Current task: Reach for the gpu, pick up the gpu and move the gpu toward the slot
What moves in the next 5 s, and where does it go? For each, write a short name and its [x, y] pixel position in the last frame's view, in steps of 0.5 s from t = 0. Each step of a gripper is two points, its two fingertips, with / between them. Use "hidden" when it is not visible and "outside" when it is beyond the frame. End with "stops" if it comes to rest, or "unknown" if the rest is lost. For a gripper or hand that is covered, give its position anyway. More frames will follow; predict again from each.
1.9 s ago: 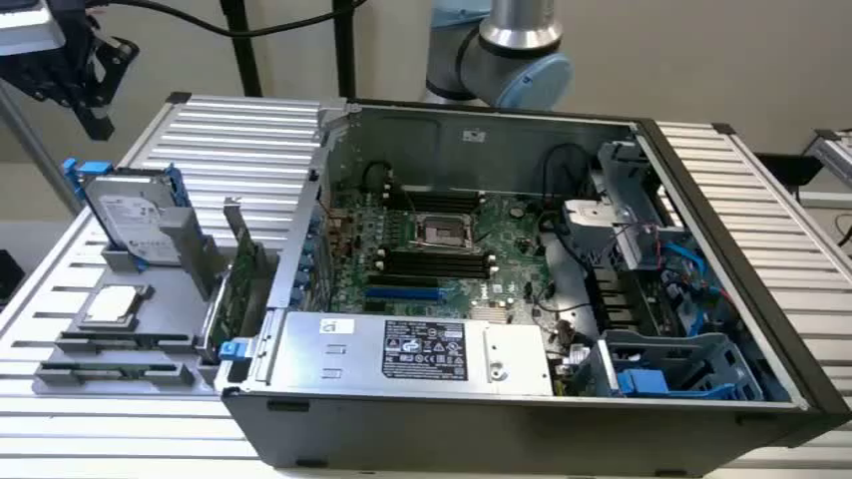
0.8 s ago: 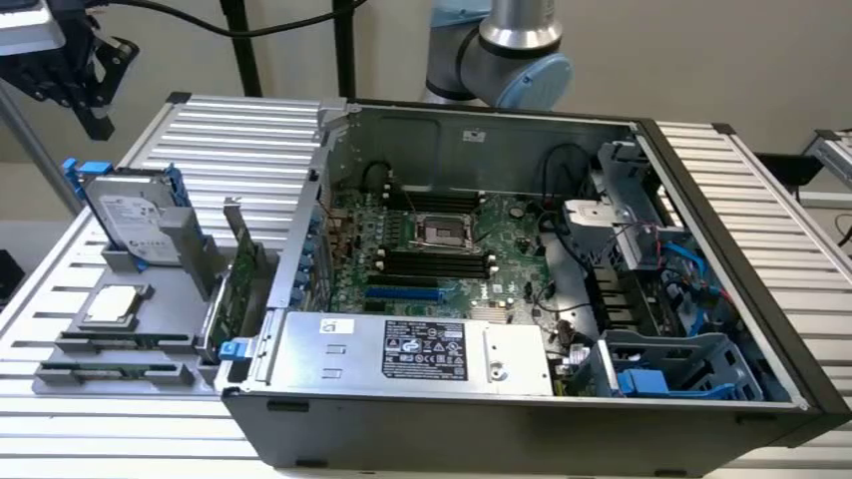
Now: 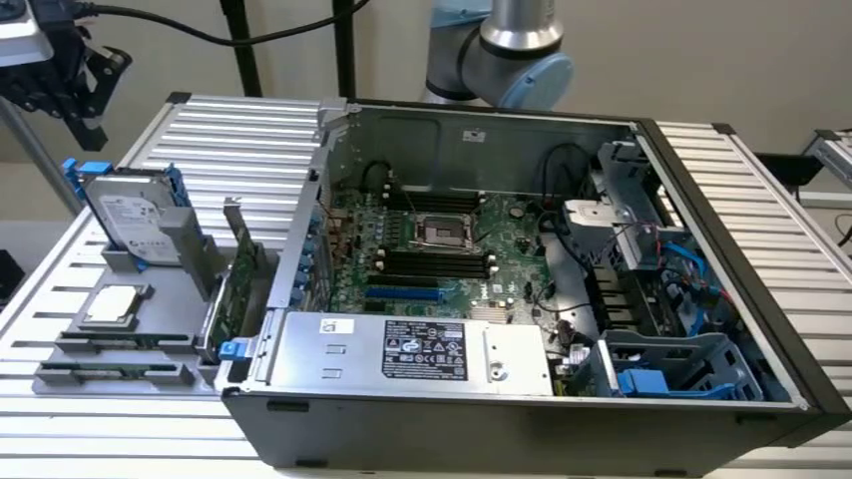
black two-finger gripper: [90, 149]/[101, 145] [84, 168]/[96, 164] [93, 179]/[105, 175] [105, 192]/[117, 188] [124, 205]/[135, 201] [145, 217]/[157, 213] [166, 226]/[177, 223] [185, 235]/[195, 232] [189, 238]/[199, 235] stops

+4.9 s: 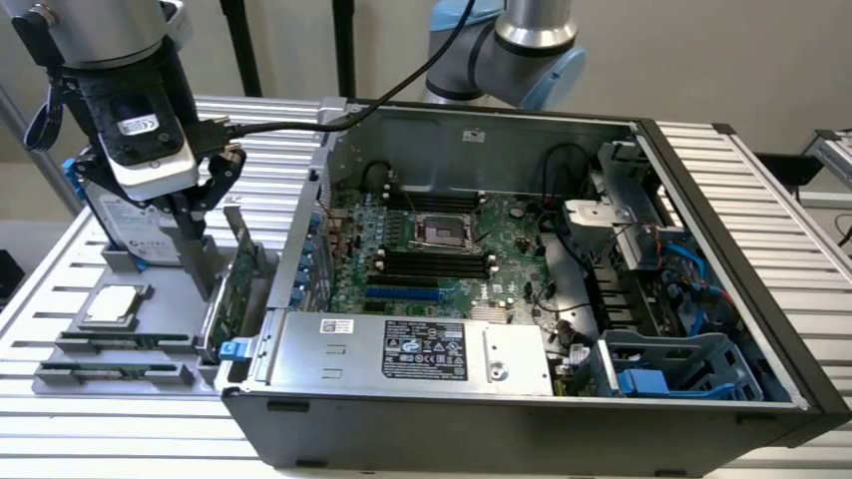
black two-finger gripper: [190, 239]/[201, 237] [189, 239]/[203, 237] [184, 239]/[209, 237] [174, 238]/[217, 238] [176, 245]/[218, 245] [178, 251]/[220, 251] [182, 257]/[223, 257] [186, 263]/[226, 263] [192, 271]/[231, 271] [197, 278]/[235, 278] [201, 284]/[238, 284]

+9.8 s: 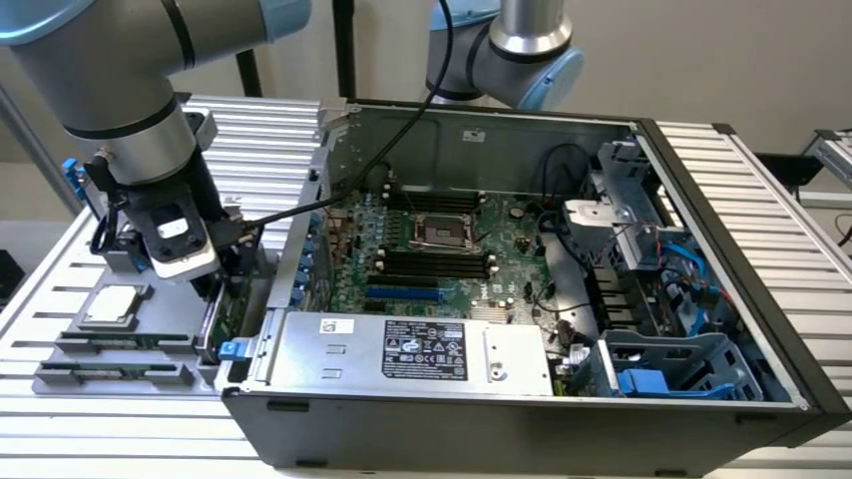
green graphics card: [230, 290] [230, 290] [230, 290] [229, 291] [228, 291] [227, 291] [225, 290] [223, 289] [221, 288] [218, 285] [212, 278]
black two-finger gripper: [206, 298]/[242, 298] [210, 299]/[240, 298] [212, 299]/[238, 298] [212, 299]/[236, 298] [213, 299]/[234, 298] [212, 298]/[232, 297] [210, 296]/[230, 295] [208, 294]/[228, 293] [206, 293]/[226, 291] [203, 287]/[223, 285] [198, 275]/[218, 273]

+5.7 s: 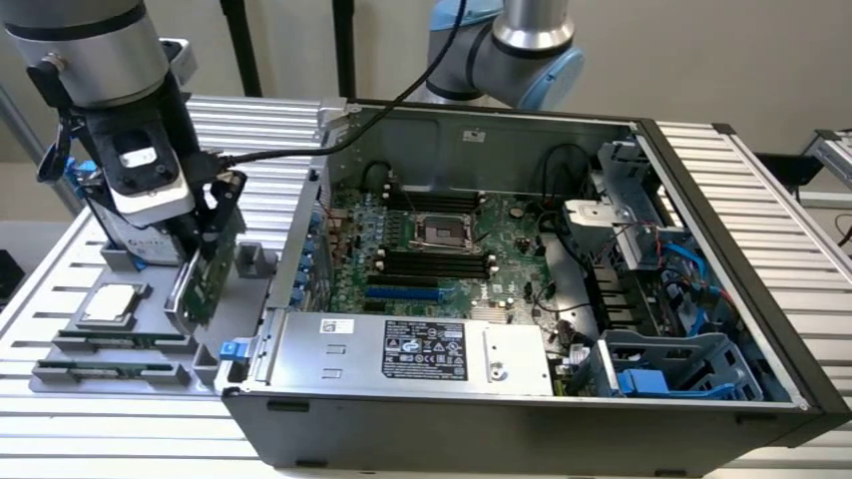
green graphics card: [205, 269] [199, 253] [195, 237] [193, 218] [200, 205] [217, 187] [238, 173] [264, 166] [288, 165] [318, 169] [343, 174]
black two-finger gripper: [190, 258]/[212, 257] [182, 243]/[204, 241] [178, 225]/[200, 224] [176, 205]/[198, 204] [182, 190]/[206, 189] [200, 171]/[225, 170] [222, 153]/[247, 152] [249, 143]/[275, 142] [274, 141]/[301, 141] [308, 143]/[334, 143] [334, 146]/[361, 146]

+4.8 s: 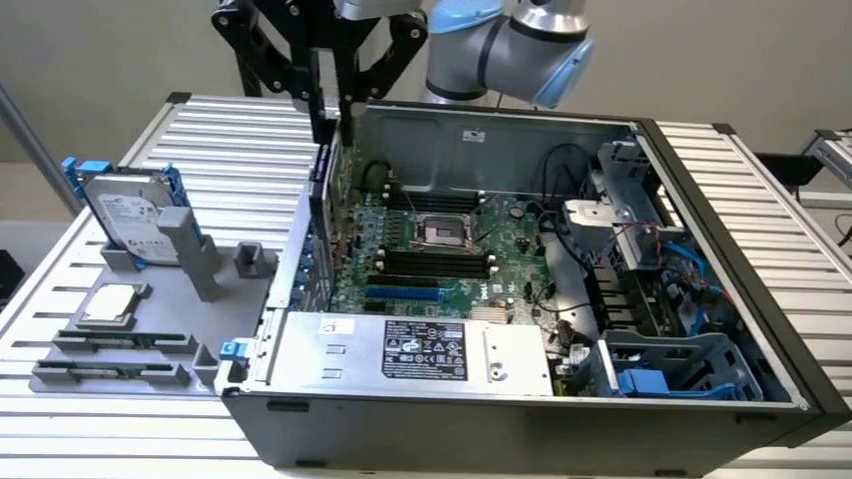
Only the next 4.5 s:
green graphics card: [332, 172] [361, 177] [391, 181] [419, 185] [447, 189] [461, 191] [467, 193] [472, 194] [478, 196] [482, 197]
black two-finger gripper: [322, 145]/[349, 145] [352, 149]/[378, 149] [382, 153]/[407, 154] [410, 159]/[435, 160] [438, 165]/[462, 167] [452, 168]/[476, 170] [457, 170]/[480, 171] [462, 171]/[485, 173] [467, 172]/[490, 174] [471, 173]/[494, 176]

